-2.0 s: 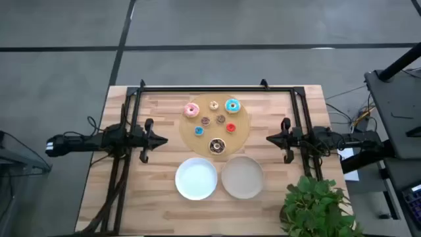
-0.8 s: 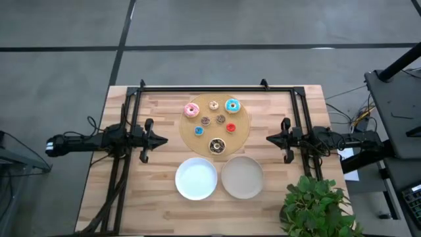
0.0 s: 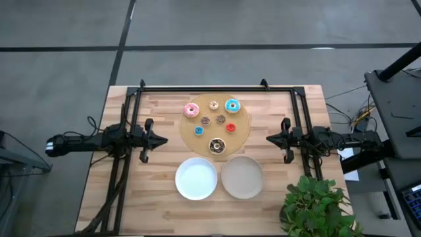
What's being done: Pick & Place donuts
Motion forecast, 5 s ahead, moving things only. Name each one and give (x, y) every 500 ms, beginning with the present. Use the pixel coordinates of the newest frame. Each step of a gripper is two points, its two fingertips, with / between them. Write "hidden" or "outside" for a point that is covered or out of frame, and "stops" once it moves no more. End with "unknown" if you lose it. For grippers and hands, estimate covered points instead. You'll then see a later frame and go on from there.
robot's right gripper: (266, 138)/(266, 138) (266, 138)/(266, 138) (266, 138)/(266, 138) (266, 138)/(266, 138) (266, 138)/(266, 138) (267, 138)/(267, 138) (276, 129)/(276, 129) (308, 113)/(308, 113) (332, 98)/(332, 98) (316, 86)/(316, 86) (283, 92)/(283, 92)

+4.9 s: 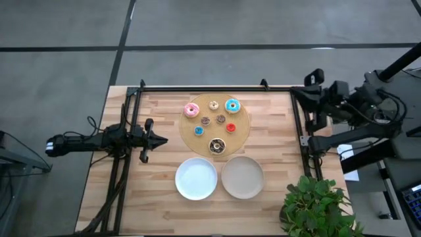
robot's right gripper: (290, 89)/(290, 89) (261, 100)/(261, 100) (242, 105)/(242, 105) (235, 112)/(235, 112) (233, 117)/(233, 117) (236, 121)/(236, 121) (231, 117)/(231, 117) (232, 109)/(232, 109) (232, 102)/(232, 102) (227, 102)/(227, 102) (229, 104)/(229, 100)

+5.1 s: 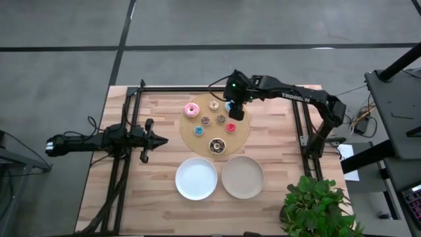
robot's right gripper: (229, 105)/(230, 99) (230, 111)/(230, 99) (232, 114)/(231, 102) (235, 115)/(234, 104) (233, 117)/(232, 106) (233, 118)/(232, 107) (233, 118)/(232, 108) (233, 117)/(232, 107) (233, 118)/(232, 109) stops

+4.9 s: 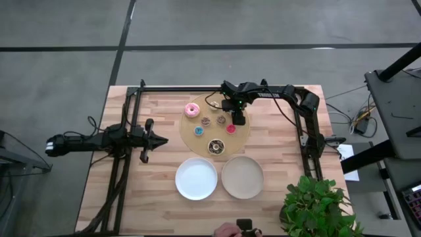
large blue frosted donut: hidden hidden hidden hidden hidden hidden (243, 161) (244, 167) (243, 177) (243, 184) (245, 185)
robot's right gripper: (233, 116)/(232, 111) (232, 114)/(232, 110) (233, 110)/(233, 105) (233, 121)/(232, 116) (233, 140)/(232, 135) (240, 157)/(238, 152) (248, 169)/(245, 164) (248, 178)/(245, 173) (247, 187)/(244, 182) (248, 195)/(244, 190) (250, 194)/(246, 189)

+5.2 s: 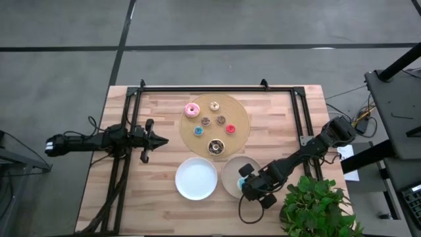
robot's right gripper: (250, 193)/(247, 189) (253, 192)/(250, 187) (254, 193)/(251, 189) (254, 193)/(251, 188) (256, 194)/(251, 187) (256, 192)/(251, 185) (257, 194)/(252, 187) (253, 193)/(248, 185) (240, 180)/(235, 172) (231, 155)/(229, 147) (225, 143)/(226, 135)

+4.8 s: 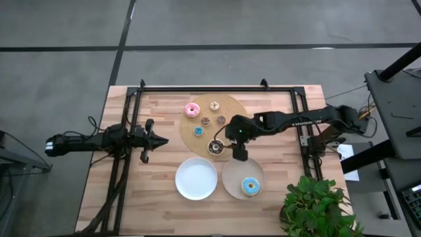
robot's right gripper: (227, 147)/(227, 139) (219, 137)/(220, 129) (222, 133)/(223, 125) (227, 134)/(228, 127) (231, 134)/(232, 126) (231, 131)/(232, 122) (228, 133)/(230, 122) stops

